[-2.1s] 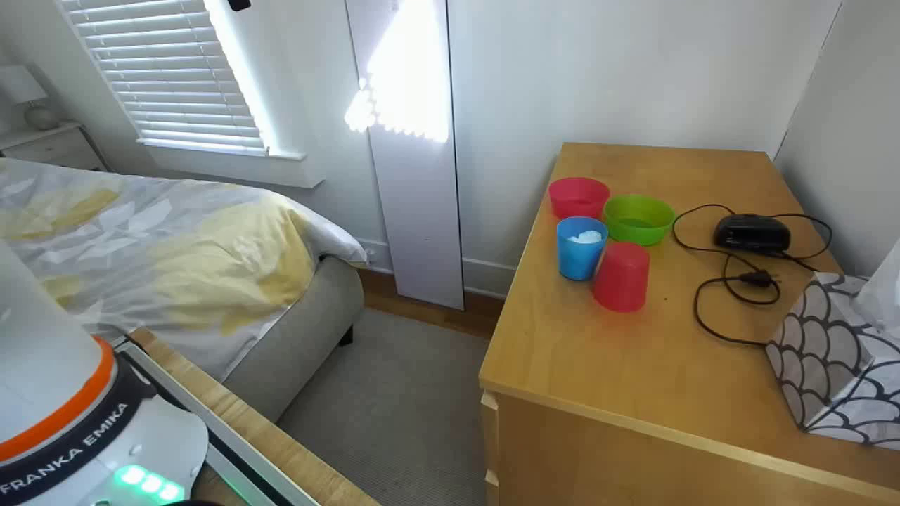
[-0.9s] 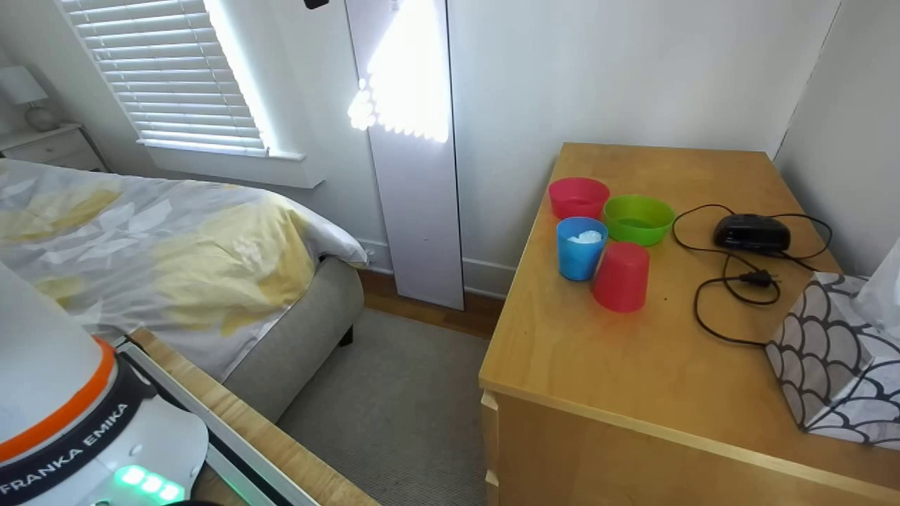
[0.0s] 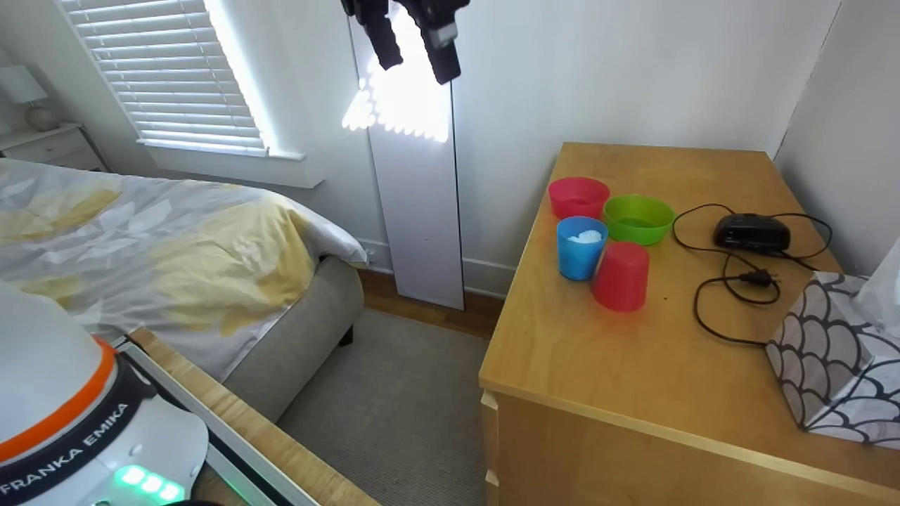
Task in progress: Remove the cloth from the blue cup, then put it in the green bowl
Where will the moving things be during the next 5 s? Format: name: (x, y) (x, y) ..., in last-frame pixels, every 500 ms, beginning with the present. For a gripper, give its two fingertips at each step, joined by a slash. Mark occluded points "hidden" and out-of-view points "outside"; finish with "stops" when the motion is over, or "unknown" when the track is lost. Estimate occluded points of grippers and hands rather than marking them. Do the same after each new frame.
gripper: (447, 79)/(395, 67) (451, 95)/(400, 81) (525, 123)/(470, 103) (587, 201)/(534, 173) (584, 221)/(535, 196) (605, 213)/(558, 193) (608, 226)/(576, 210) (597, 233)/(576, 221) (594, 241)/(576, 231) (589, 249)/(569, 239) (592, 250)/(572, 241)

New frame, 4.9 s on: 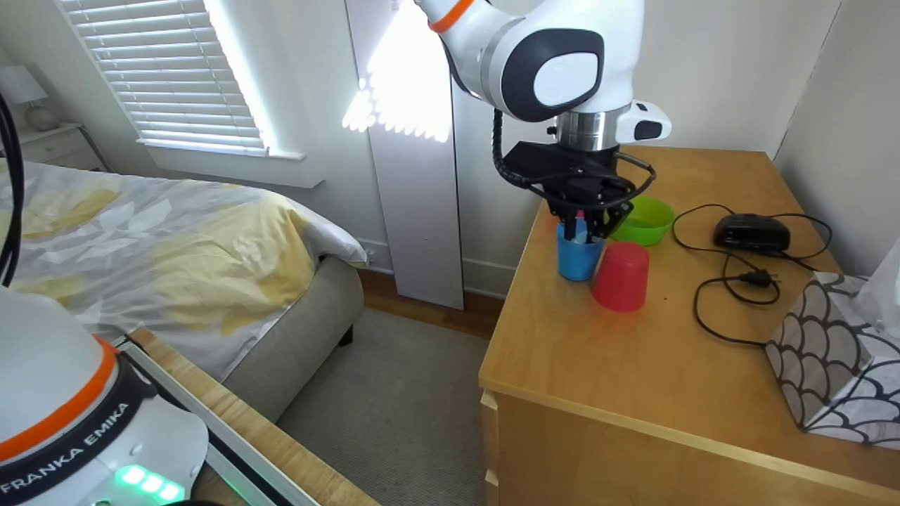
white crumpled cloth: (582, 245) (584, 248) (591, 250) (600, 224) (611, 193) (616, 185) (622, 177) (631, 156) (643, 161) (643, 185) (644, 203)
blue plastic cup: (581, 249) (583, 250) (588, 254) (596, 231) (598, 216) (585, 243) (572, 270) stops
gripper: (591, 250)/(571, 240) (595, 252)/(573, 243) (586, 252)/(585, 252) (590, 229)/(589, 229) (596, 189)/(594, 189) (593, 174)/(592, 174) (617, 167)/(615, 166) (631, 141)/(630, 140) (645, 151)/(644, 150) (648, 170)/(646, 169) (661, 172)/(638, 162)

